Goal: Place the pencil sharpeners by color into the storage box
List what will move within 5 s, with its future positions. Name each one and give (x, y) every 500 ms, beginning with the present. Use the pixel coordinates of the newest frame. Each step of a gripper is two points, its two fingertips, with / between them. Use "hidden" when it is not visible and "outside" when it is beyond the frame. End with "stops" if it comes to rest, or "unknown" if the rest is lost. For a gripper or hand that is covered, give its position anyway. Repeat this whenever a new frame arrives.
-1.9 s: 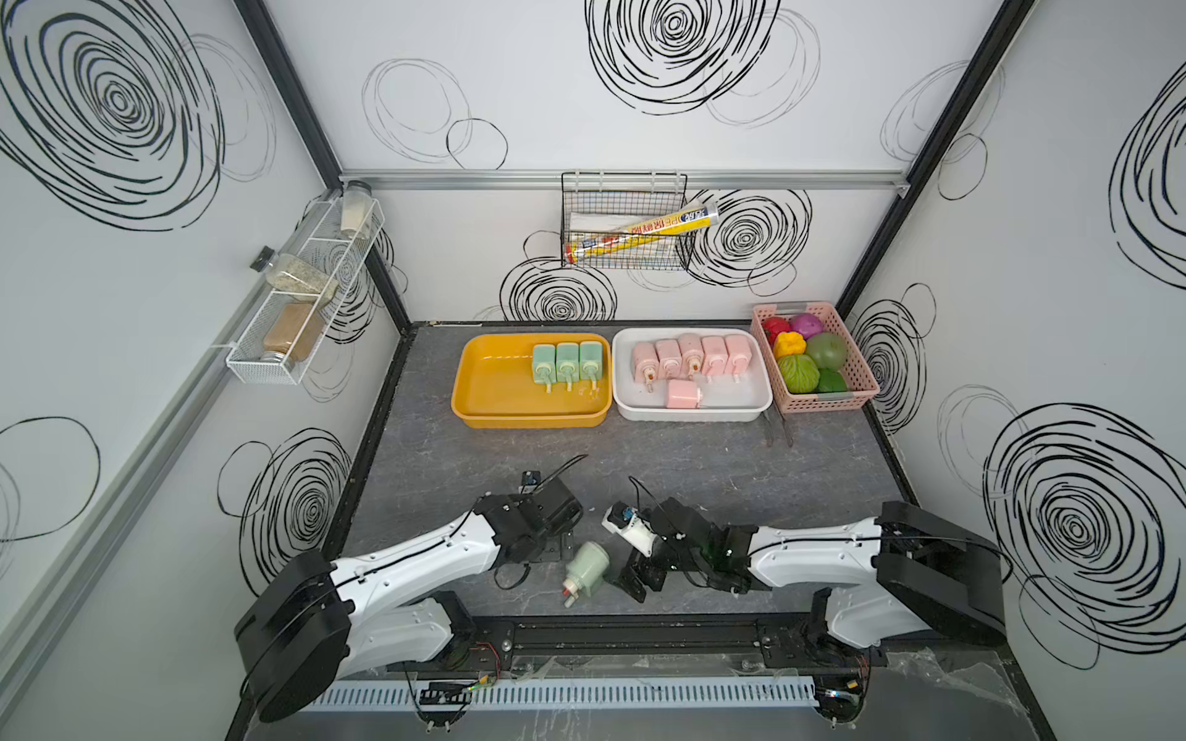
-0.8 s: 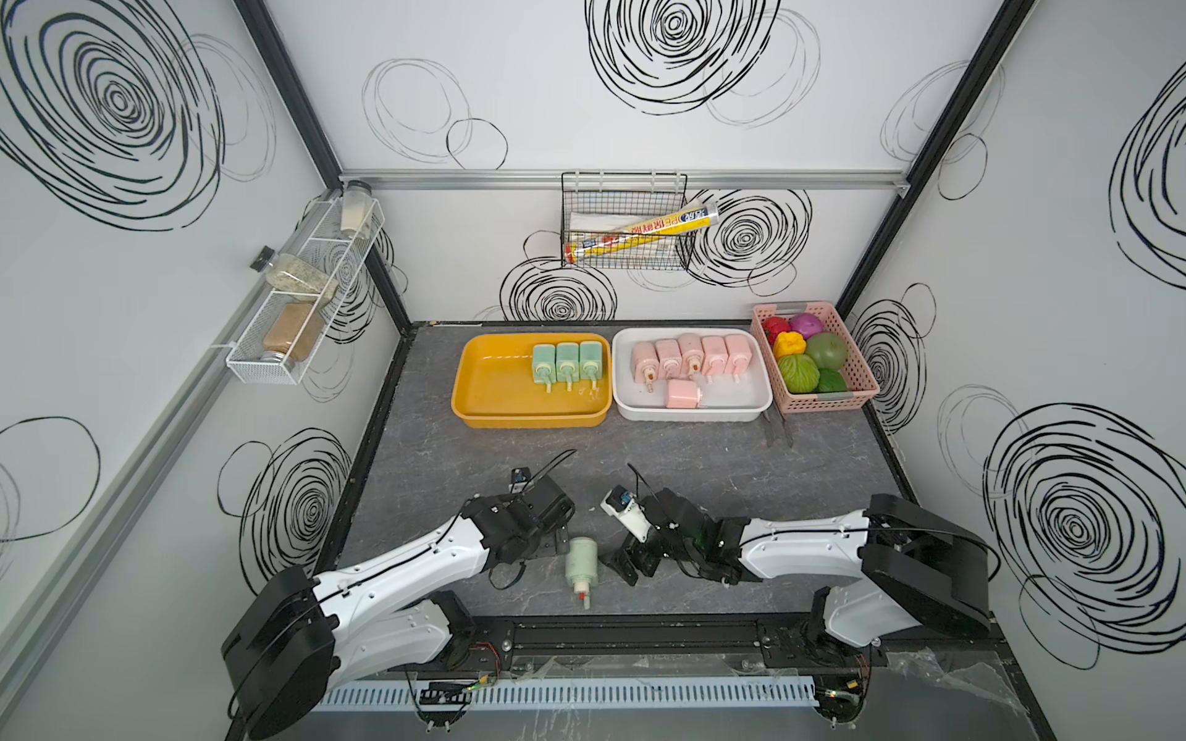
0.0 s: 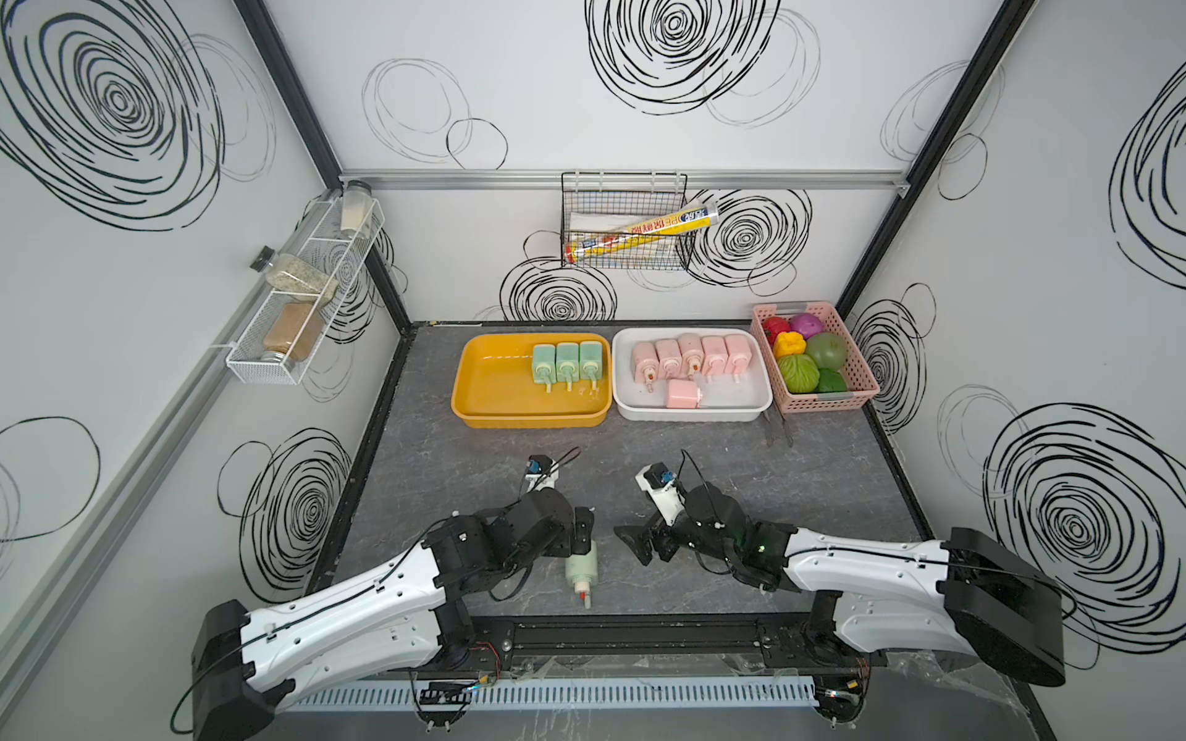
pale green pencil sharpener: (582, 567) (582, 567) (582, 567) (582, 567) (582, 567) (580, 561) (579, 554) (573, 524) hidden hidden hidden
left gripper: (586, 535)/(578, 556) (595, 556)/(569, 565) (596, 561)/(568, 568) (597, 564)/(568, 568) (599, 567)/(567, 567) (597, 560)/(565, 560) (595, 553)/(564, 553) (585, 512)/(554, 513) (563, 470)/(536, 468) (541, 427)/(515, 422) (527, 387)/(501, 379)
right gripper: (613, 530)/(645, 517) (613, 537)/(645, 524) (615, 544)/(647, 529) (618, 542)/(649, 529) (621, 541)/(652, 528) (620, 543)/(651, 530) (619, 546)/(651, 533) (619, 534)/(652, 525) (627, 492)/(663, 492) (646, 460)/(685, 461) (672, 453)/(715, 444)

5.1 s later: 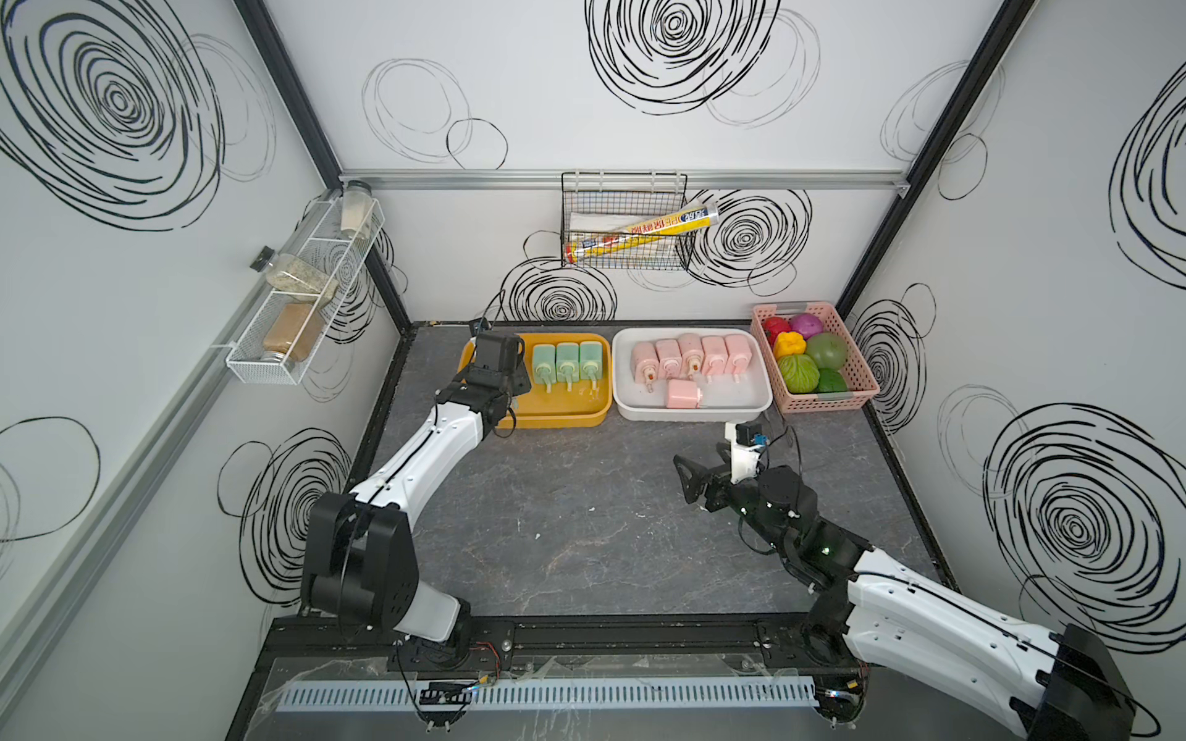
left gripper: (528, 382)/(502, 372) (521, 363)/(500, 350) (523, 361)/(502, 354) (529, 360)/(505, 357) (530, 360)/(506, 360) (530, 363)/(506, 361) (532, 358)/(506, 358) (530, 345)/(512, 328) (537, 339)/(523, 319) (536, 344)/(519, 323) (521, 352)/(509, 329)
right gripper: (674, 456)/(717, 445) (673, 469)/(715, 452) (676, 463)/(721, 448) (681, 463)/(724, 448) (682, 465)/(725, 450) (680, 467)/(725, 452) (680, 467)/(725, 452) (680, 469)/(723, 454) (678, 471)/(723, 456) (681, 467)/(726, 453) (707, 443)/(750, 442)

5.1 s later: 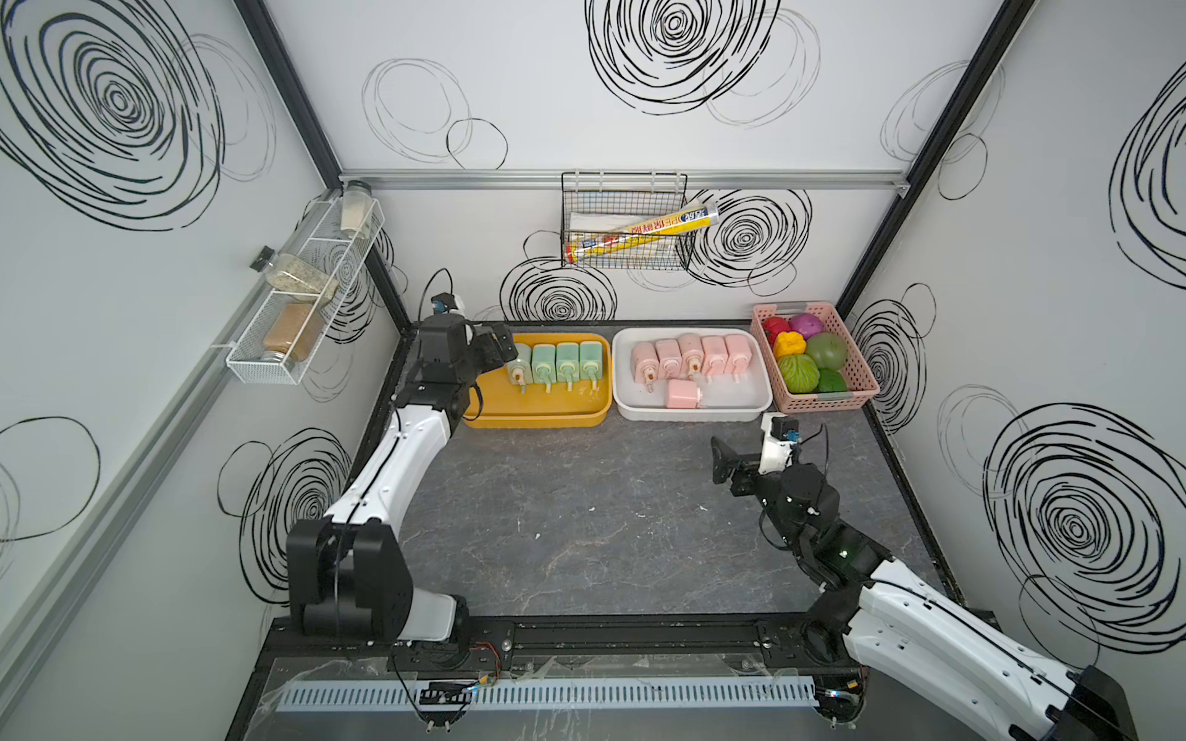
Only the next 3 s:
left gripper: (517, 354)/(506, 330) (504, 400)/(467, 396) (491, 415)/(447, 412) (503, 415)/(457, 413) (508, 421)/(456, 421) (504, 418)/(453, 419) (500, 415)/(450, 417)
right gripper: (713, 437)/(756, 439) (762, 441)/(786, 417) (786, 430)/(826, 416) (773, 419)/(820, 414) (765, 418)/(814, 414) stops

